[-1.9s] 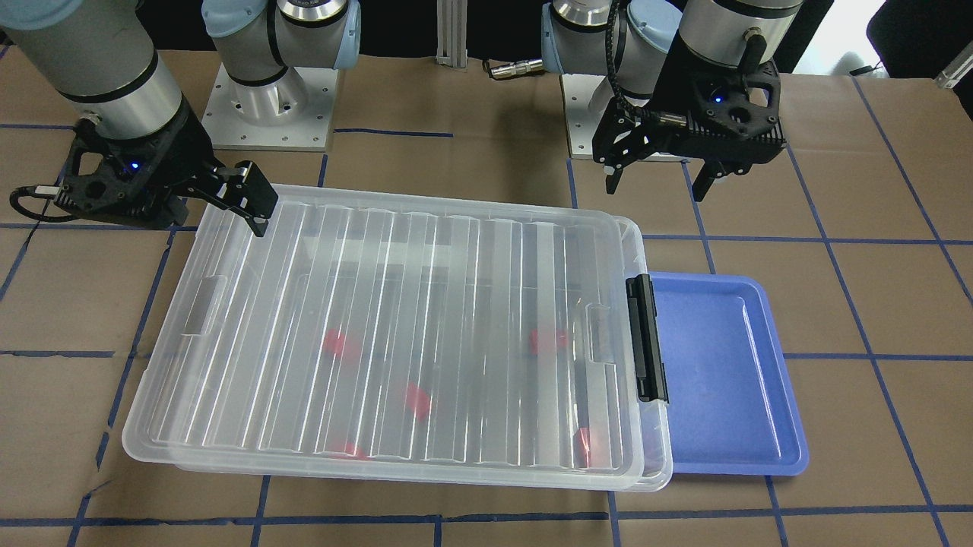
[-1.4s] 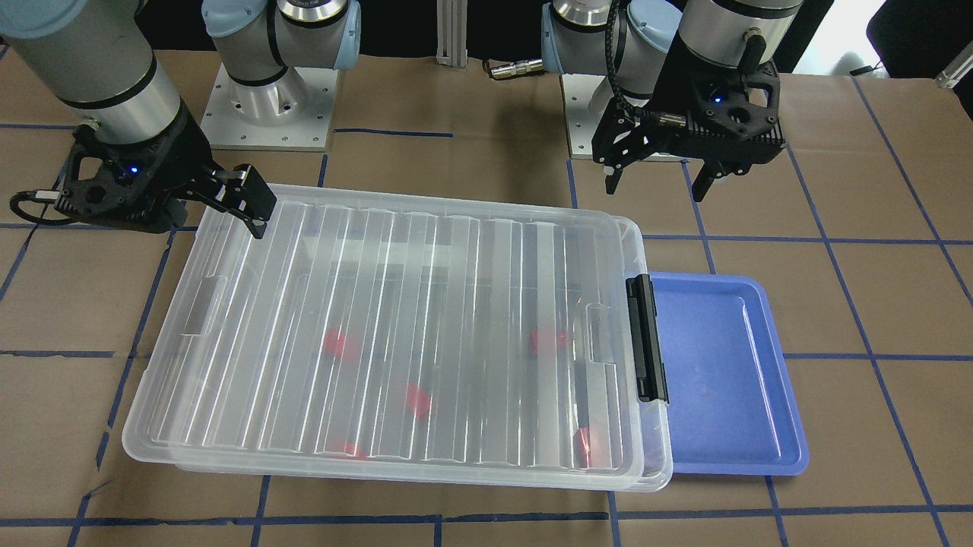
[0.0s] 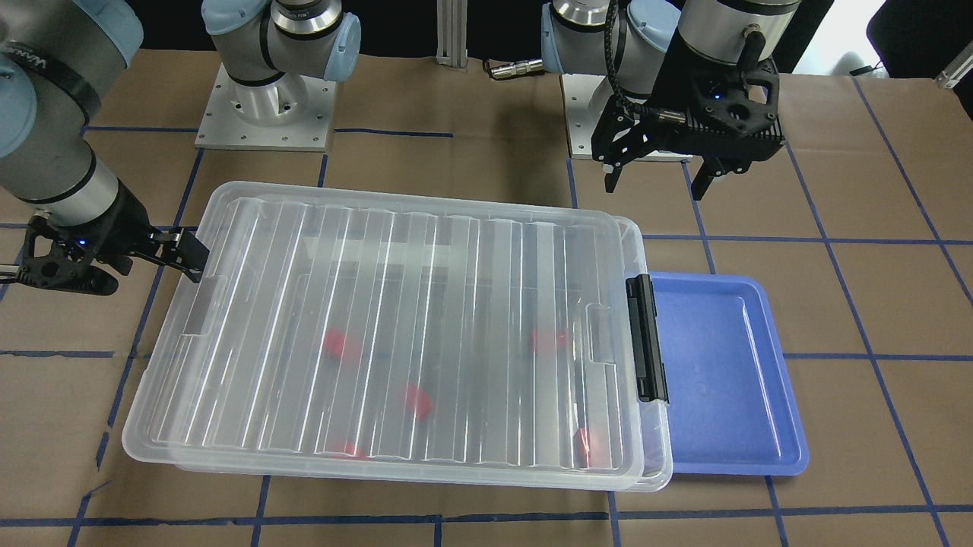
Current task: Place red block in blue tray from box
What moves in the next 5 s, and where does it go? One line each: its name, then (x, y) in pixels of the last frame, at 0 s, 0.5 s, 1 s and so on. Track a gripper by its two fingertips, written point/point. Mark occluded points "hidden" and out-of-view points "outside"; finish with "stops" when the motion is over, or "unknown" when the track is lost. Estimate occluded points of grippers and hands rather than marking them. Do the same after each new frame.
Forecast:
clear plastic box lid: (400, 331) (357, 328) (315, 324) (273, 321) (266, 320) stops
robot's left gripper: (690, 196)/(612, 188) (690, 196)/(611, 188) (691, 196)/(612, 188) (689, 203)/(611, 189) (667, 237)/(610, 192) (631, 281)/(613, 220) (602, 329)/(598, 270) (585, 350)/(580, 296) (568, 354)/(562, 302) (556, 364)/(551, 315) (553, 362)/(550, 325)
robot's right gripper: (197, 275)/(132, 268) (188, 281)/(121, 276) (128, 278)/(57, 274) (72, 266)/outside (56, 255)/outside (119, 232)/(41, 216) (222, 227)/(148, 209) (246, 227)/(173, 211) stops

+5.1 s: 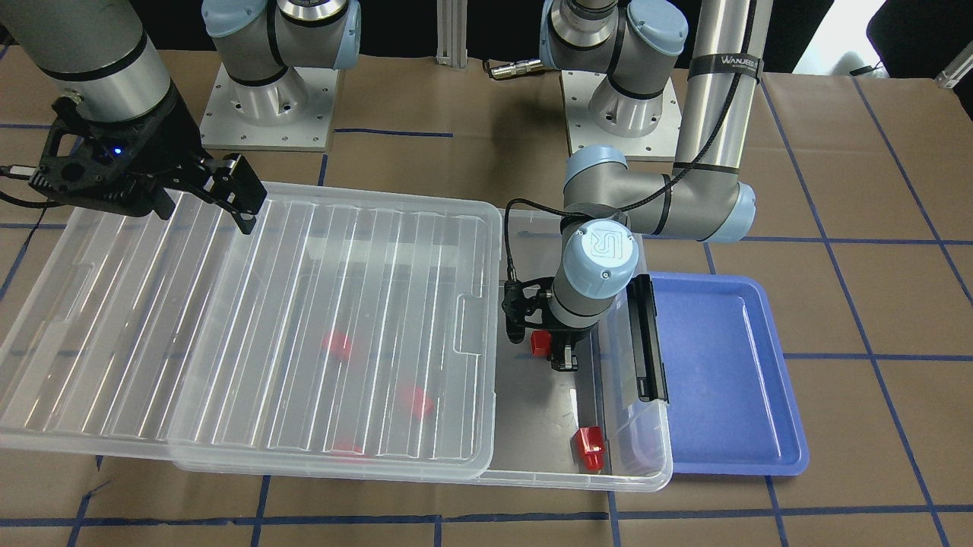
clear plastic box lid: (263, 319) (263, 319) (263, 319) (263, 319) (263, 319) (269, 320) (302, 323) (334, 326) (370, 329) (394, 331) (400, 331)
red block: (549, 340) (597, 325) (644, 310) (683, 304) (696, 323) (706, 340) (701, 346) (696, 353) stops
robot's left gripper: (553, 359)/(550, 331) (563, 349)/(560, 328) (605, 312)/(599, 290) (709, 317)/(700, 295) (733, 328)/(727, 307) (707, 357)/(703, 337) (702, 370)/(697, 340) (721, 371)/(709, 319) (744, 320)/(724, 261) (734, 266)/(685, 215) (703, 219)/(632, 195)
robot's right gripper: (247, 227)/(174, 213) (247, 227)/(173, 213) (220, 229)/(144, 218) (88, 235)/(11, 227) outside (20, 265)/outside (61, 276)/outside (115, 271)/(51, 265) (157, 273)/(92, 268) (175, 276)/(108, 274) (161, 252)/(86, 249)

